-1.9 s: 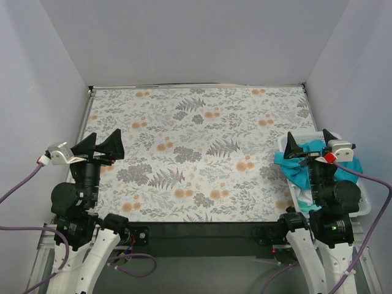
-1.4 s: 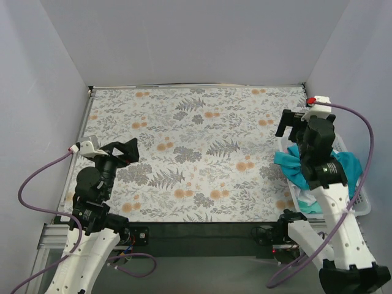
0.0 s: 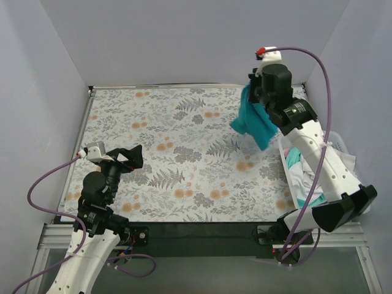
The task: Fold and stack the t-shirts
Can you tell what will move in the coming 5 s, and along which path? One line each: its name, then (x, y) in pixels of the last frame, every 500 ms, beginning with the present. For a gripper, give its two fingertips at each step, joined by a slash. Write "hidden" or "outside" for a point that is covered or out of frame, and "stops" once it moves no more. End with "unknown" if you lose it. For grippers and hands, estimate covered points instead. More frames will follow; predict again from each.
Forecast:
teal t-shirt: (254, 119) (159, 138) (158, 150) (157, 162) (157, 164) (157, 164) (176, 152) (184, 149) (184, 149) (182, 148) (184, 144)
robot's left gripper: (129, 152)/(137, 141) (131, 152)/(140, 141) (136, 162)/(144, 145) (134, 170)/(140, 152) (138, 177)/(146, 159) (139, 178)/(145, 161) (140, 178)/(146, 162) (148, 179)/(154, 164) (169, 173)/(178, 163) (175, 177)/(178, 175) (164, 170)/(164, 170)
robot's right gripper: (250, 87)/(250, 87) (207, 111)/(221, 106) (192, 158)/(203, 149) (186, 181)/(189, 176) (220, 152)/(224, 150) (184, 176)/(190, 171) (212, 150)/(212, 150) (214, 144)/(221, 141) (219, 159)/(227, 157) (215, 178)/(222, 174) (225, 175)/(225, 175)

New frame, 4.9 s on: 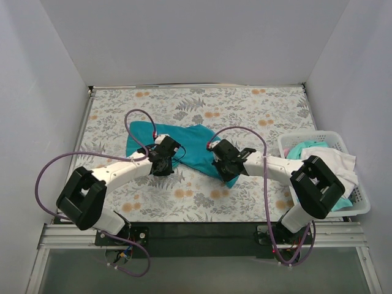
teal t-shirt: (181, 147) (193, 134) (202, 123) (203, 124) (211, 140) (212, 142) (212, 142) (212, 142) (207, 128) (196, 99) (185, 104)
robot's left gripper: (167, 172)/(167, 172) (127, 147)/(127, 147) (107, 96)/(107, 96) (121, 113)/(121, 113) (141, 142)/(141, 142) (145, 140)/(145, 140) (145, 140)/(145, 140) (145, 141)/(145, 141) (141, 115)/(141, 115) (119, 58)/(119, 58) (77, 52)/(77, 52)
robot's right gripper: (224, 178)/(224, 178) (251, 118)/(251, 118) (264, 87)/(264, 87) (264, 80)/(264, 80) (249, 99)/(259, 97) (229, 173)/(236, 168) (231, 186)/(237, 182) (233, 182)/(234, 181) (234, 153)/(234, 153) (267, 70)/(267, 70) (293, 66)/(293, 66)

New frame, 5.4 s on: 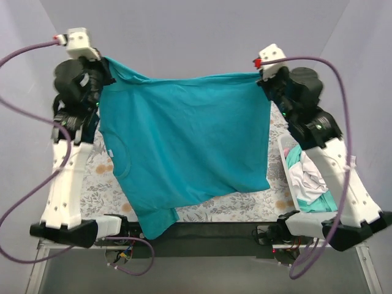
teal t-shirt: (181, 142) (191, 168) (195, 159) (195, 157) (196, 156) (196, 152) (195, 147) (194, 142) (194, 140) (194, 141) (193, 144)
robot's left gripper: (113, 60)/(113, 60) (148, 121)/(148, 121) (148, 112)/(148, 112) (144, 112)/(153, 102) (144, 154)/(149, 142) (147, 166)/(148, 163) (142, 150)/(147, 141) (140, 178)/(144, 168) (143, 181)/(144, 179) (143, 180)/(143, 180) (140, 187)/(140, 187)
robot's right gripper: (268, 73)/(268, 73) (247, 114)/(247, 114) (247, 105)/(247, 105) (248, 97)/(258, 92) (239, 146)/(246, 145) (243, 160)/(248, 160) (240, 142)/(246, 142) (245, 163)/(252, 163) (247, 169)/(254, 170) (257, 171)/(263, 172) (258, 171)/(264, 173)

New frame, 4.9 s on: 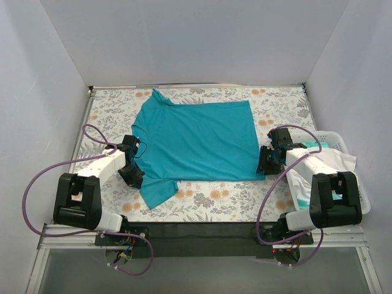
teal t-shirt: (194, 143) (192, 146) (192, 146) (191, 146) (189, 147) (187, 150) (186, 158) (187, 166) stops
robot's left gripper: (140, 186)/(140, 186) (139, 187)/(142, 178) (144, 170)/(145, 166) (138, 176)/(139, 173) (142, 166)/(147, 156) (147, 165)/(151, 156) (144, 187)/(147, 179) (130, 131)/(135, 122) (134, 126)/(138, 120) (161, 122)/(165, 118) (163, 114)/(166, 110)
robot's right gripper: (258, 171)/(264, 172) (251, 167)/(258, 167) (241, 160)/(247, 160) (249, 162)/(255, 163) (224, 164)/(230, 162) (222, 162)/(228, 160) (225, 182)/(232, 179) (229, 129)/(236, 127) (236, 121)/(241, 120) (234, 119)/(239, 118) (234, 118)/(239, 117)

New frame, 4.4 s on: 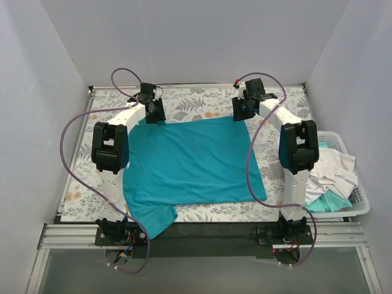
robot's left gripper: (160, 123)/(164, 119) (163, 115)/(166, 111) (146, 119)/(151, 111) (133, 124)/(138, 116) (138, 124)/(141, 121) (140, 122)/(140, 122) (141, 122)/(141, 122) (140, 121)/(140, 121) (140, 121)/(140, 121) (137, 116)/(137, 116) (134, 122)/(134, 122)
robot's right gripper: (234, 119)/(239, 118) (234, 118)/(239, 117) (239, 117)/(244, 116) (241, 117)/(246, 116) (239, 117)/(243, 116) (239, 115)/(244, 114) (237, 114)/(242, 113) (241, 114)/(241, 114) (244, 107)/(244, 107) (245, 107)/(245, 107) (249, 111)/(249, 111)

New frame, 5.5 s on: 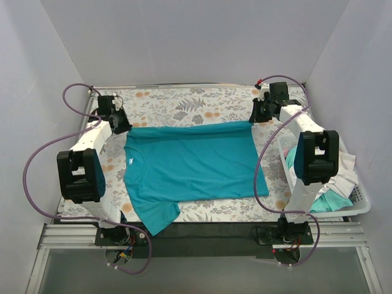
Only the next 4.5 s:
robot's left gripper: (133, 128)/(133, 128) (133, 133)/(133, 133) (133, 137)/(133, 137) (133, 140)/(133, 140) (135, 154)/(135, 154) (131, 152)/(137, 137) (145, 143)/(152, 130) (146, 139)/(153, 128) (149, 134)/(150, 133) (151, 139)/(151, 139)
robot's right gripper: (250, 120)/(250, 120) (251, 124)/(251, 124) (252, 131)/(252, 131) (252, 135)/(252, 135) (252, 142)/(252, 142) (241, 136)/(249, 136) (199, 137)/(204, 135) (176, 144)/(181, 142) (172, 145)/(176, 143) (174, 146)/(178, 144)

